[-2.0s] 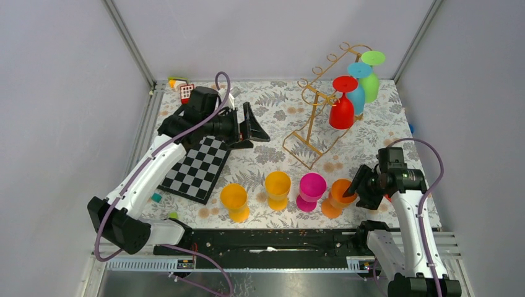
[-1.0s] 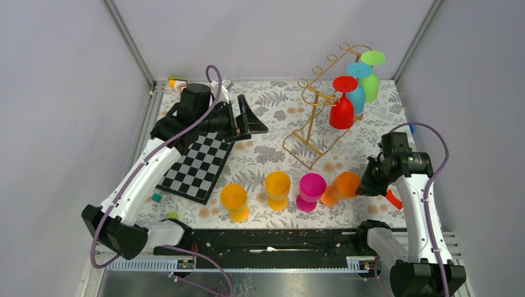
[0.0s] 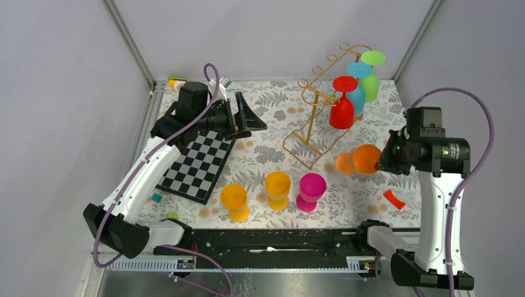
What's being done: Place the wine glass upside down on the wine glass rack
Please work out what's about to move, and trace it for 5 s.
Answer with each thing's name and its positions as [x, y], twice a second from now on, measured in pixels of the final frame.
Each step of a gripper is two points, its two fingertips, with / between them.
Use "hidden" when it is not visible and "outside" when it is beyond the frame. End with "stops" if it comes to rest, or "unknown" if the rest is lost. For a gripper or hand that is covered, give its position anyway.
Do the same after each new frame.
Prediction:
orange wine glass: [360, 160] [342, 149] [326, 146] [322, 144] [321, 145] [322, 147] [319, 143] [300, 131] [280, 131] [273, 144] [279, 149]
robot's left gripper: [252, 134]/[267, 126] [254, 139]/[268, 131] [266, 147]/[278, 142] [278, 152]/[287, 149] [288, 150]/[293, 148] [293, 151]/[294, 151] [292, 149]/[292, 149] [269, 123]/[269, 123] [246, 112]/[246, 112] [248, 117]/[248, 118] [266, 126]/[266, 127]
robot's right gripper: [377, 166]/[377, 167] [361, 155]/[361, 155] [346, 153]/[346, 154] [341, 152]/[341, 152] [340, 154]/[340, 154] [340, 157]/[340, 157] [335, 154]/[345, 163] [338, 158]/[355, 168] [340, 155]/[357, 166] [336, 143]/[347, 159] [329, 141]/[335, 160]

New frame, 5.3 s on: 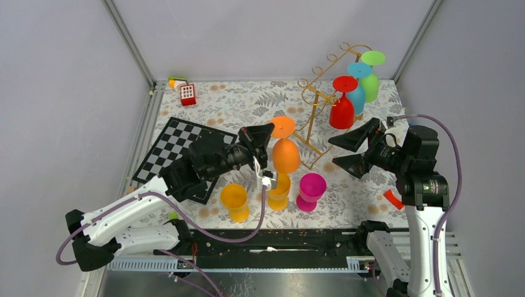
orange wine glass: [285, 148] [291, 153] [293, 160] [296, 167] [297, 167] [299, 166] [302, 159] [309, 148] [316, 137] [324, 128] [338, 119]
robot's left gripper: [275, 127]/[275, 127] [287, 138]/[286, 138] [290, 146]/[290, 147] [291, 149]/[290, 150] [288, 139]/[280, 156] [268, 128]/[267, 153] [229, 109]/[250, 129] [222, 113]/[245, 120] [225, 122]/[246, 124] [221, 117]/[243, 121] [221, 117]/[243, 121]
robot's right gripper: [329, 139]/[333, 158] [308, 145]/[311, 161] [299, 142]/[300, 149] [300, 151]/[300, 151] [302, 154]/[302, 154] [300, 150]/[300, 150] [305, 143]/[305, 143] [313, 130]/[313, 130] [320, 121]/[320, 121] [328, 112]/[328, 112] [342, 104]/[342, 104]

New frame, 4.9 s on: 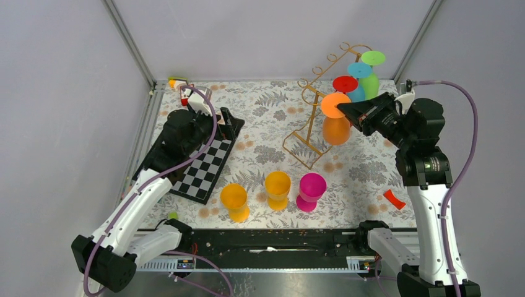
robot's left gripper: [221, 116]/[243, 120] [221, 117]/[243, 121] [221, 116]/[243, 120] [223, 115]/[245, 119] [224, 115]/[246, 119] [225, 115]/[246, 119] [227, 115]/[248, 119] [229, 115]/[249, 119] [229, 116]/[250, 119] [236, 115]/[255, 112] [252, 117]/[267, 109]
robot's right gripper: [340, 105]/[340, 105] [346, 101]/[346, 101] [342, 98]/[342, 98] [340, 96]/[340, 96] [337, 97]/[337, 97] [336, 94]/[336, 101] [337, 85]/[339, 104] [336, 91]/[340, 113] [336, 99]/[343, 119] [354, 112]/[369, 130] [360, 136]/[379, 154]

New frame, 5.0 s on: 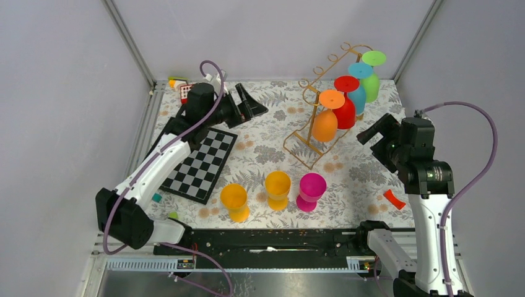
gold wire rack: [325, 106] [325, 106] [325, 106] [325, 106] [325, 106] [324, 107] [323, 107] [318, 107] [312, 107] [308, 107] [305, 107]
red wine glass: [345, 104] [345, 104] [345, 104] [345, 104] [345, 104] [344, 105] [343, 106] [339, 103] [336, 101] [332, 99] [327, 98]
blue wine glass: [357, 90] [357, 90] [357, 90] [357, 90] [357, 90] [356, 91] [355, 91] [348, 88] [341, 85] [335, 82] [329, 80]
green wine glass: [371, 77] [371, 77] [371, 77] [371, 77] [371, 77] [370, 77] [368, 78] [357, 73] [346, 69] [337, 66] [330, 64]
robot's left gripper: [251, 117]/[267, 109] [280, 114]/[288, 107] [294, 102]/[300, 93] [304, 93]/[307, 87] [306, 91]/[307, 90] [306, 91]/[306, 91] [304, 93]/[305, 93] [303, 98]/[303, 98] [304, 101]/[304, 101] [304, 103]/[304, 103] [302, 110]/[304, 100]
robot's right gripper: [360, 136]/[379, 154] [360, 155]/[377, 175] [357, 152]/[370, 170] [345, 148]/[353, 162] [340, 149]/[345, 160] [335, 148]/[339, 157] [327, 146]/[329, 151] [323, 142]/[325, 145] [317, 138]/[318, 140] [305, 138]/[306, 140] [305, 142]/[307, 146]

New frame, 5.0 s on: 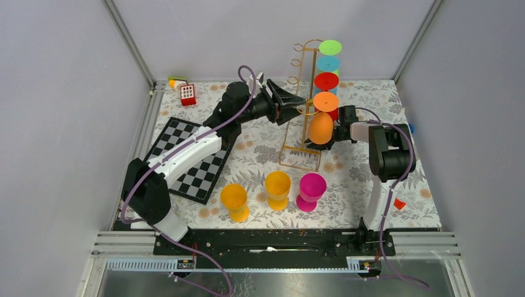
orange wine glass: [322, 120] [323, 121] [324, 127] [327, 131] [329, 135] stops
gold wire rack: [305, 107] [305, 108] [307, 112] [308, 115] stops
red wine glass: [327, 98] [329, 100] [330, 105] [332, 108] stops
blue wine glass: [329, 80] [330, 83] [332, 87] [335, 90] stops
green wine glass: [330, 64] [331, 66] [334, 71] [337, 73] stops
robot's left gripper: [302, 110]/[304, 100] [298, 112]/[303, 95] [290, 111]/[296, 94] [285, 114]/[292, 98] [278, 115]/[287, 100] [255, 125]/[270, 121] [230, 132]/[251, 138] [231, 137]/[253, 143] [239, 139]/[259, 145] stops
robot's right gripper: [305, 142]/[307, 146] [307, 140]/[314, 150] [311, 147]/[320, 158] [317, 152]/[319, 157] [322, 151]/[322, 153] [336, 159]/[337, 162] [343, 172]/[353, 180] [337, 186]/[349, 196] [321, 184]/[333, 191] [326, 183]/[329, 185] [326, 191]/[328, 193]

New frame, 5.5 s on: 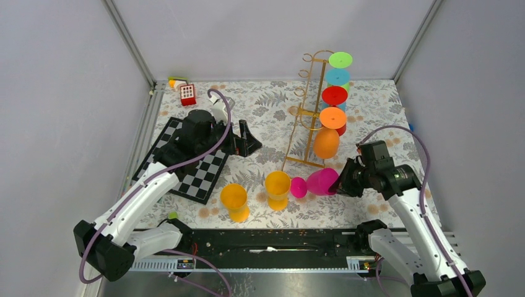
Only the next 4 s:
magenta wine glass: [317, 184] [319, 174] [316, 169] [315, 166] [312, 164] [299, 152] [278, 132] [262, 119] [266, 144]
robot's left gripper: [242, 140]/[261, 144] [252, 145]/[268, 147] [272, 155]/[281, 157] [283, 163]/[287, 163] [287, 160]/[287, 160] [274, 147]/[274, 146] [247, 126]/[247, 127] [229, 98]/[230, 98] [252, 126]/[252, 126]
robot's right gripper: [330, 190]/[330, 190] [336, 180]/[337, 180] [332, 175]/[332, 176] [330, 172]/[330, 172] [327, 168]/[331, 171] [324, 165]/[339, 173] [325, 162]/[341, 171] [326, 148]/[341, 158] [325, 139]/[337, 150]

